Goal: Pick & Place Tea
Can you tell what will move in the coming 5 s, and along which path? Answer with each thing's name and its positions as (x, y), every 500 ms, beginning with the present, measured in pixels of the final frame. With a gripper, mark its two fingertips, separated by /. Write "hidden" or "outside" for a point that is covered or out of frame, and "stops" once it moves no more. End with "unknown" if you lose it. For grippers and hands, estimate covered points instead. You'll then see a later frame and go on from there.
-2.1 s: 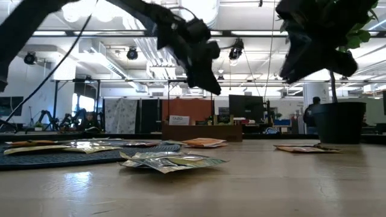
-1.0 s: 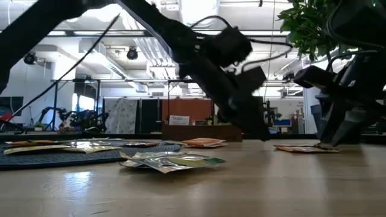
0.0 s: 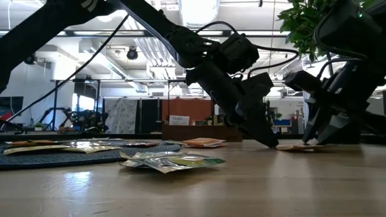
orange tea packet: (301, 146) (294, 143) (263, 110) (232, 77) (213, 80) (201, 92) (203, 102) (205, 112) (206, 121) (204, 125) (203, 128)
plant in black pot: (332, 72) (332, 72) (332, 72) (332, 72) (331, 72) (330, 72) (328, 72) (326, 72) stops
robot's left gripper: (271, 145)/(274, 144) (267, 135)/(270, 133) (219, 66)/(222, 62) (175, 62)/(179, 58) (157, 75)/(161, 71) (140, 89)/(143, 87) (116, 82)/(118, 78) stops
robot's right gripper: (305, 144)/(313, 149) (301, 139)/(301, 139) (278, 90)/(278, 90) (235, 62)/(235, 62) (213, 77)/(213, 77) (203, 90)/(203, 90) (202, 104)/(202, 104) (202, 105)/(202, 105) (203, 112)/(203, 112) (200, 115)/(200, 115) (199, 114)/(199, 111)

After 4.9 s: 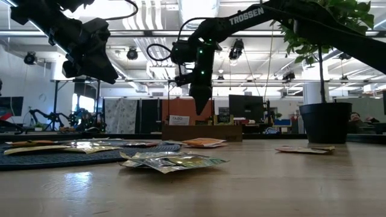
green and gold foil tea packet: (177, 162) (177, 162) (177, 162) (177, 162) (177, 162) (177, 162) (177, 162) (179, 162) (179, 163) (176, 168) (184, 166)
robot's left gripper: (114, 81)/(117, 77) (115, 81)/(118, 77) (119, 79)/(122, 76) (123, 87)/(125, 83) (105, 91)/(106, 83) (100, 70)/(94, 59) (99, 128)/(88, 122) (116, 129)/(102, 123) (120, 159)/(107, 155) (130, 161)/(122, 154) (154, 142)/(148, 134)
robot's right gripper: (198, 115)/(199, 113) (187, 79)/(189, 77) (189, 66)/(190, 69) (190, 62)/(191, 66) (198, 57)/(201, 63) (194, 68)/(206, 81) (193, 130)/(210, 138) (203, 157)/(216, 162) (198, 161)/(211, 166) (193, 162)/(205, 167) (192, 155)/(204, 160)

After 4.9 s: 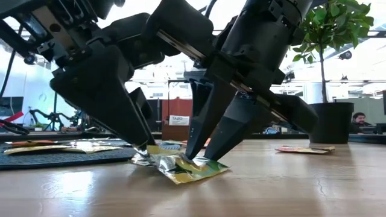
green and gold foil tea packet: (186, 165) (177, 168) (176, 169) (178, 169) (180, 167) (179, 163) (180, 167) (199, 127) (202, 79) (196, 41) (207, 16)
green foil tea packet: (168, 160) (164, 160) (163, 160) (162, 160) (162, 160) (159, 161) (158, 162) stops
robot's left gripper: (149, 146)/(142, 138) (158, 129)/(152, 120) (138, 148)/(129, 141) (141, 145)/(132, 138) (159, 124)/(151, 113) (149, 172)/(138, 165) (150, 168)/(140, 161) (150, 150)/(141, 142) (180, 64)/(180, 61) (169, 36)/(171, 34) (157, 8)/outside
robot's right gripper: (191, 156)/(203, 162) (205, 135)/(216, 140) (223, 143)/(237, 150) (206, 151)/(234, 167) (221, 143)/(247, 155) (193, 158)/(220, 173) (224, 163)/(235, 170) (213, 112)/(213, 112) (219, 60)/(219, 60) (205, 34)/(205, 34) (218, 3)/(218, 3)

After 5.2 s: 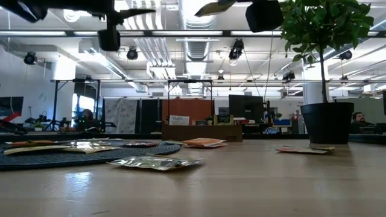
green and gold foil tea packet: (215, 8) (213, 11) (215, 7) (214, 9) (214, 8) (210, 8) (202, 31) (194, 36) (186, 42) (188, 41) (192, 38)
robot's left gripper: (156, 10)/outside (178, 10)/outside (194, 14)/(194, 3) (200, 20)/(200, 9) (205, 9)/(205, 0) (205, 11)/(205, 11) (191, 49)/(191, 49) (157, 57)/(157, 57) (173, 41)/(173, 41) (181, 40)/(181, 40) (183, 33)/(183, 33)
robot's right gripper: (220, 4)/(220, 4) (217, 6)/(217, 6) (218, 4)/(218, 4) (217, 4)/(217, 4) (216, 5)/(216, 5) (213, 6)/(213, 7) (201, 1)/(211, 14) (199, 17)/(208, 30) (191, 17)/(198, 27) (188, 20)/(194, 29) (193, 28)/(193, 28)

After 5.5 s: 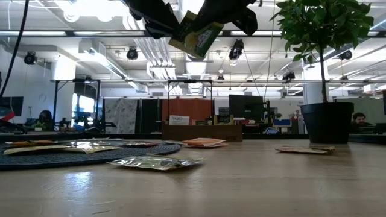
green and gold foil tea packet: (197, 36) (197, 23) (176, 1) (174, 0) (171, 0) hidden hidden (166, 7) (164, 28) (180, 33) (212, 41)
robot's left gripper: (180, 34)/(176, 27) (169, 21)/(167, 10) outside outside (163, 8)/outside (171, 7)/outside outside (171, 13)/(170, 11) (167, 36)/(166, 34) (183, 42)/(182, 41) (213, 50)/(213, 50)
robot's right gripper: (195, 32)/(195, 32) (195, 19)/(195, 19) outside outside outside outside outside outside/(179, 13) (195, 6)/(203, 19) (198, 1)/(203, 13) (213, 12)/(216, 22)

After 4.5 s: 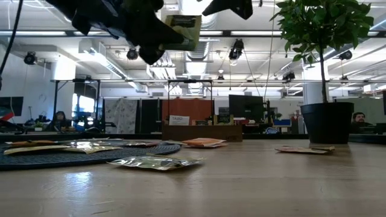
green and gold foil tea packet: (180, 33) (212, 41) (220, 40) (220, 37) (218, 45) (220, 46) (229, 58) (227, 81) (226, 104) (225, 115) (225, 119)
robot's left gripper: (183, 42)/(182, 41) (213, 50)/(213, 50) (220, 50)/(220, 49) (221, 47)/(221, 46) (217, 54)/(217, 53) (218, 53)/(218, 51) (190, 58)/(192, 51) (146, 29)/(148, 22) (128, 46)/(131, 40) stops
robot's right gripper: (198, 1)/(203, 13) (213, 12)/(216, 22) (222, 18)/(223, 26) (220, 32)/(221, 35) (219, 34)/(219, 35) (222, 39)/(222, 39) (230, 51)/(230, 51) (225, 84)/(225, 84) (225, 106)/(225, 106) (225, 115)/(225, 115) (223, 121)/(223, 121)

